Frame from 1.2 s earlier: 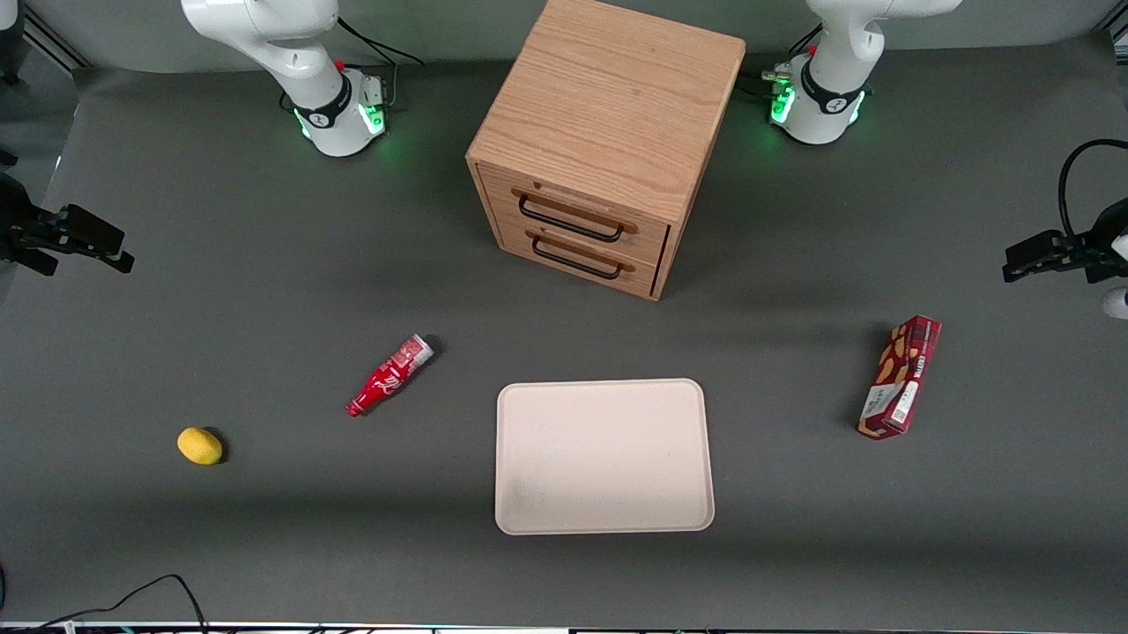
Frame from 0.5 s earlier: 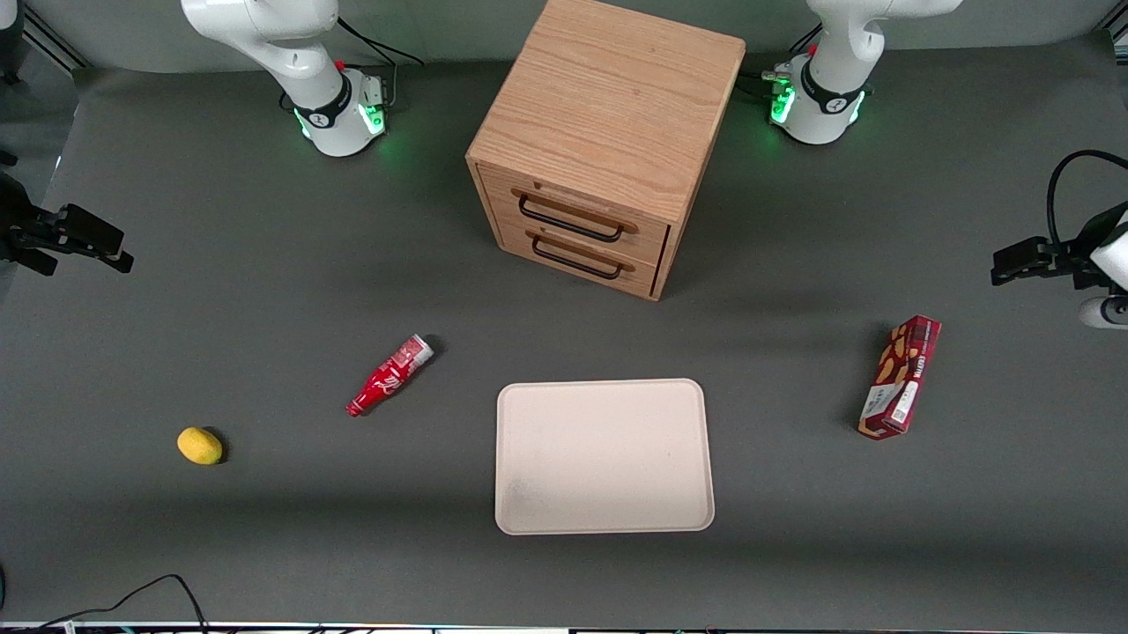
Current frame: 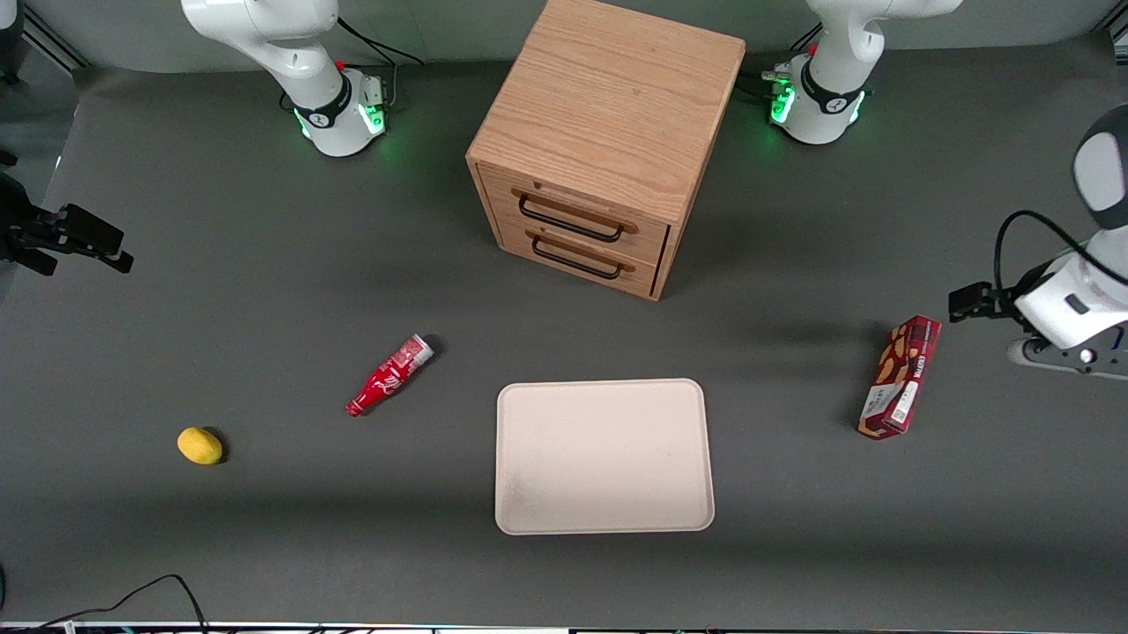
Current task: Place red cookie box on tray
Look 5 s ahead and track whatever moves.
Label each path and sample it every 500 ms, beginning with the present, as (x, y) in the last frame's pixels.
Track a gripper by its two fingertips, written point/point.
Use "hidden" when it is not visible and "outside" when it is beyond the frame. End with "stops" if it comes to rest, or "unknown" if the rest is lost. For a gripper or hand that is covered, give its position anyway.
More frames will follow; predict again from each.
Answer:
red cookie box: (899, 377) (899, 377) (899, 377) (899, 377) (899, 377) (901, 378) (902, 379) (948, 339) (992, 295) (837, 339) (739, 409)
right gripper: (950, 319)/(952, 296) (906, 347)/(914, 330) (890, 361)/(907, 353) (883, 370)/(908, 372) (884, 370)/(908, 373) (889, 372)/(909, 374) (894, 373)/(909, 375) (944, 342)/(959, 329) (992, 307)/(1008, 277) (831, 342)/(847, 327) (726, 407)/(749, 404)

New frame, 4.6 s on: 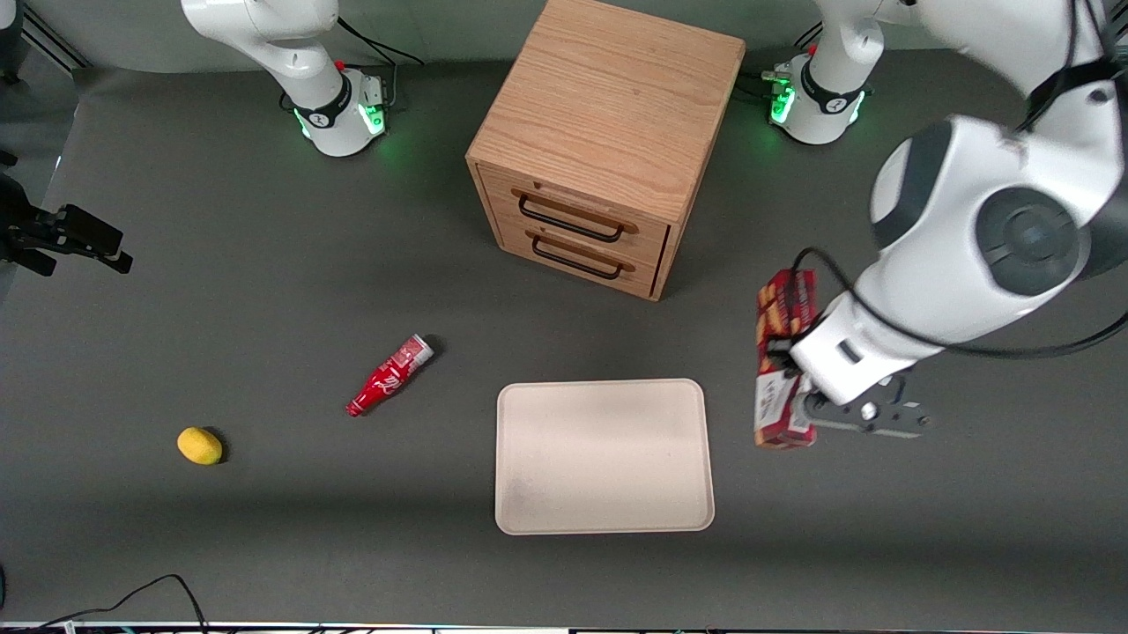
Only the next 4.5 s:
red cookie box: (786, 359) (719, 430) (701, 454) (698, 461) stops
right gripper: (777, 358)/(797, 350) (703, 428)/(728, 428) (684, 452)/(708, 452) (680, 458)/(705, 458) (672, 456)/(705, 456) (762, 410)/(782, 401) (858, 361)/(862, 343) (964, 284)/(966, 259) (1010, 254)/(1013, 226) (1015, 255)/(1019, 227)

